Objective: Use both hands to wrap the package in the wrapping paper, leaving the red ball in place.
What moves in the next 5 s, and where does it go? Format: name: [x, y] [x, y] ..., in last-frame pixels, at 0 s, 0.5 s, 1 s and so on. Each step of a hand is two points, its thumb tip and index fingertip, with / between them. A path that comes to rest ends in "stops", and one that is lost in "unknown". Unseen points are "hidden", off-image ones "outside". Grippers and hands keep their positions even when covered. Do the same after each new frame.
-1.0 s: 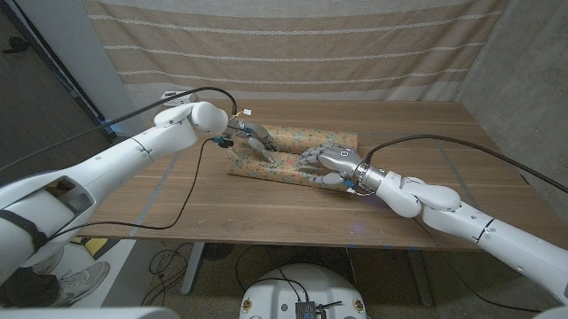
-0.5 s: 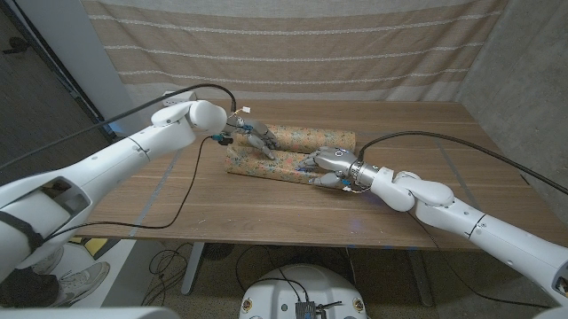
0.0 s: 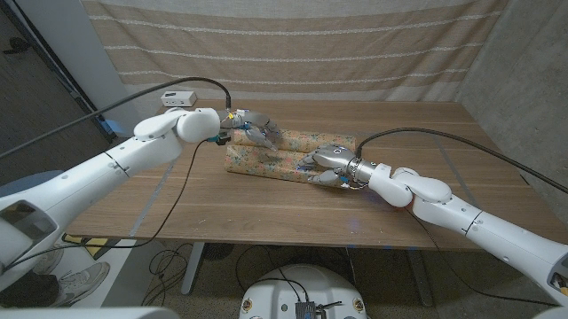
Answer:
floral wrapping paper: [290, 155] [290, 155] [291, 155] [293, 153] [294, 150] [296, 147] [296, 147] [297, 146] [297, 145] [295, 145] [293, 148]
left robot hand: [275, 150]/[281, 136] [276, 167]/[286, 146] [275, 174]/[287, 152] [275, 177]/[288, 154] [276, 173]/[288, 150] [276, 169]/[288, 147] [276, 168]/[289, 146] [277, 167]/[290, 146] [277, 164]/[290, 144] [278, 159]/[286, 142] [278, 157]/[283, 143]
right robot hand: [308, 180]/[297, 167] [308, 180]/[296, 167] [308, 180]/[296, 166] [308, 180]/[296, 164] [307, 181]/[296, 160] [306, 182]/[296, 156] [307, 178]/[296, 153] [307, 173]/[297, 151] [307, 169]/[296, 148] [310, 166]/[299, 146] [313, 165]/[301, 147]

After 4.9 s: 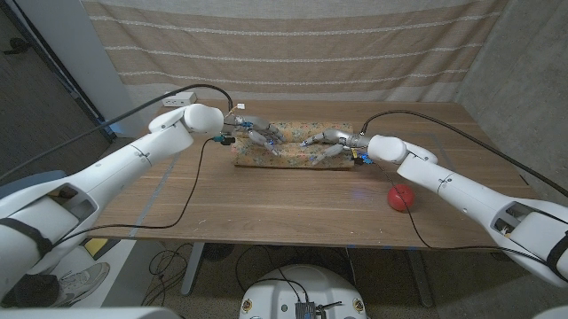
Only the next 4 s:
floral wrapping paper: [294, 145] [288, 159] [287, 170] [287, 173] [289, 164] [291, 156] stops
left robot hand: [279, 155]/[283, 141] [277, 164]/[284, 152] [280, 160]/[286, 150] [283, 157]/[288, 147] [286, 157]/[291, 143] [289, 156]/[294, 139] [286, 157]/[290, 139] [277, 134]/[279, 115] [267, 107]/[265, 87]
right robot hand: [312, 164]/[301, 144] [314, 171]/[301, 159] [316, 177]/[308, 167] [315, 177]/[312, 166] [312, 169]/[311, 152] [309, 161]/[311, 139] [304, 159]/[300, 132] [308, 142]/[305, 122] [312, 124]/[311, 112]

